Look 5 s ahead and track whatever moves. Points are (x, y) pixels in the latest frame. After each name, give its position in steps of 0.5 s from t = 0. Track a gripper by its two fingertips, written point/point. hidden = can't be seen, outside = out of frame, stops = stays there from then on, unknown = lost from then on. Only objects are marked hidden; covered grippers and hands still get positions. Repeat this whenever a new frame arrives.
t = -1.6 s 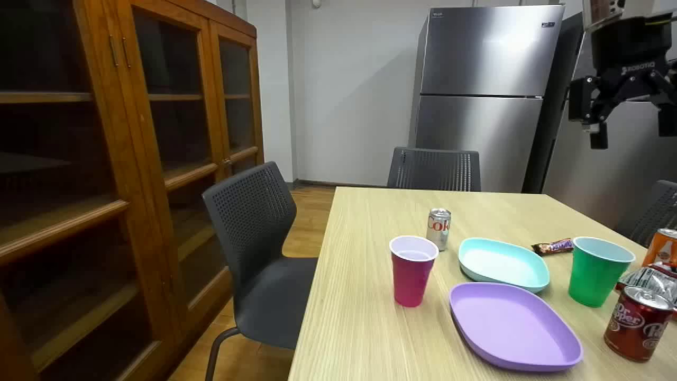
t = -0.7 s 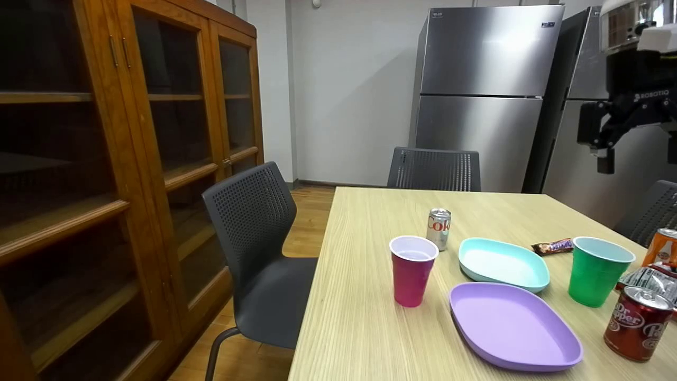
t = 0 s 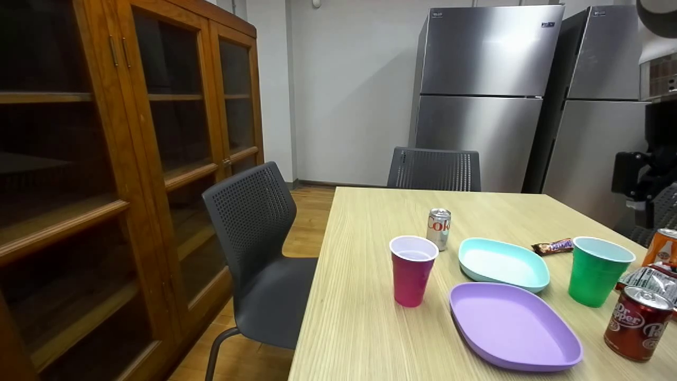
Dr Pepper can: (638, 324) (638, 324) (638, 324) (638, 324) (638, 324) (638, 324) (638, 324) (638, 324) (638, 324) (634, 316) (612, 290)
gripper: outside/(649, 227) outside/(648, 227) outside/(637, 236) outside/(614, 258) outside/(612, 278) outside/(618, 292) outside/(615, 300) outside/(615, 302) (669, 315)/(622, 308) (670, 310)/(622, 303) (644, 283)/(599, 276)

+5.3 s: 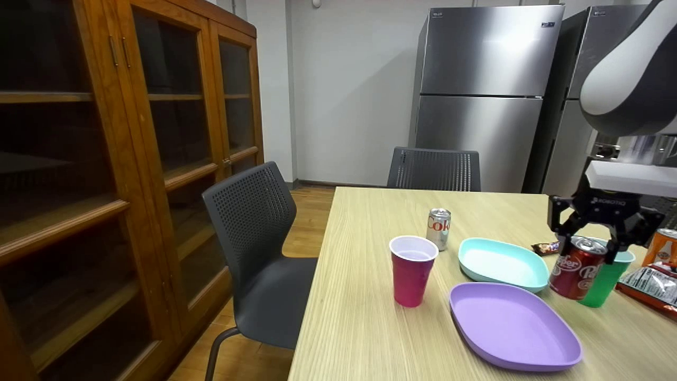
Dr Pepper can: (577, 268) (550, 247) (537, 250) (526, 254) (517, 257) stops
gripper: (605, 261)/(565, 255) (573, 239)/(538, 235) (555, 239)/(522, 236) (540, 246)/(510, 244) (536, 250)/(506, 248) (551, 247)/(505, 243) (562, 223)/(516, 221) (564, 219)/(518, 218) (560, 216)/(514, 214) (524, 199)/(484, 198) (490, 193)/(454, 193)

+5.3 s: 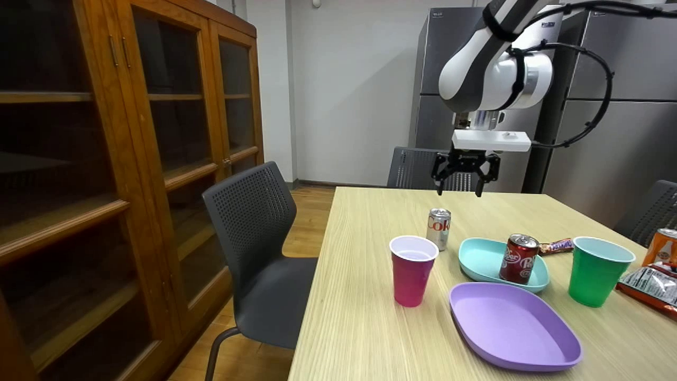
silver Diet Coke can: (438, 230) (438, 230) (438, 230) (438, 230) (438, 230) (438, 230) (438, 230) (456, 216) (474, 206) (486, 222) (488, 238)
gripper: (475, 196)/(440, 195) (461, 200)/(427, 201) (458, 207)/(425, 208) (456, 215)/(424, 216) (455, 217)/(423, 219) (451, 220)/(427, 221) (450, 220)/(428, 221) (458, 202)/(436, 203) (488, 195)/(465, 197) (499, 212)/(476, 214) (499, 225)/(477, 230)

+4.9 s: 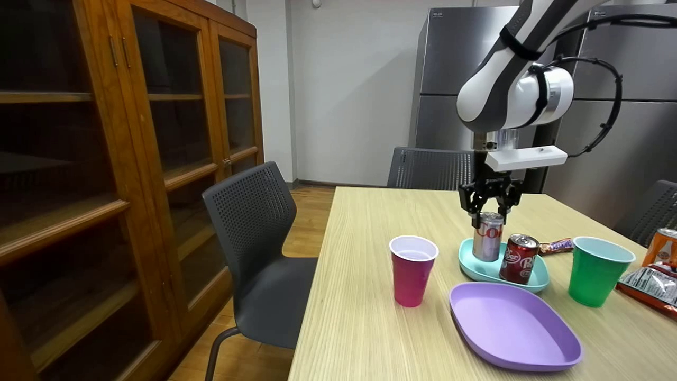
silver Diet Coke can: (488, 237) (483, 245) (478, 249) stops
gripper: (499, 224)/(477, 228) (496, 233)/(474, 238) (488, 234)/(467, 240) (493, 225)/(464, 233) (507, 204)/(475, 207) (537, 196)/(498, 194) (551, 197)/(510, 193) (551, 197)/(510, 193) (562, 203)/(520, 199) (576, 219)/(534, 212) (578, 230)/(537, 223)

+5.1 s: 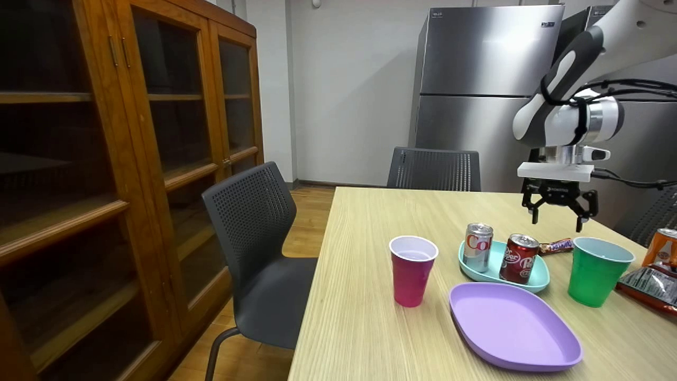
Snickers candy bar: (556, 247) (556, 247) (556, 247) (556, 247) (556, 247) (556, 247) (556, 247) (557, 247) (558, 247) (559, 238) (564, 215)
gripper: (578, 231)/(537, 224) (575, 239)/(536, 232) (578, 246)/(540, 239) (579, 246)/(541, 238) (581, 243)/(542, 235) (581, 243)/(542, 235) (581, 250)/(542, 242) (582, 255)/(543, 246) (571, 255)/(553, 250) (564, 243)/(559, 241) (570, 218)/(564, 216)

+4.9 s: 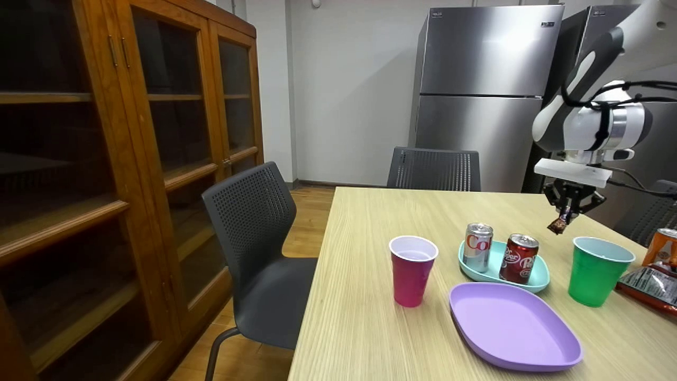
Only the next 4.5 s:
Snickers candy bar: (563, 220) (566, 202) (569, 196) (559, 203) (548, 210) (540, 222) (532, 237) (525, 256) (518, 277) (512, 299)
gripper: (568, 224)/(562, 222) (571, 205)/(565, 204) (571, 195)/(564, 194) (560, 202)/(553, 201) (548, 209)/(541, 209) (541, 222)/(536, 222) (534, 234)/(528, 234) (521, 256)/(515, 257) (521, 279)/(515, 280) (517, 298)/(510, 299)

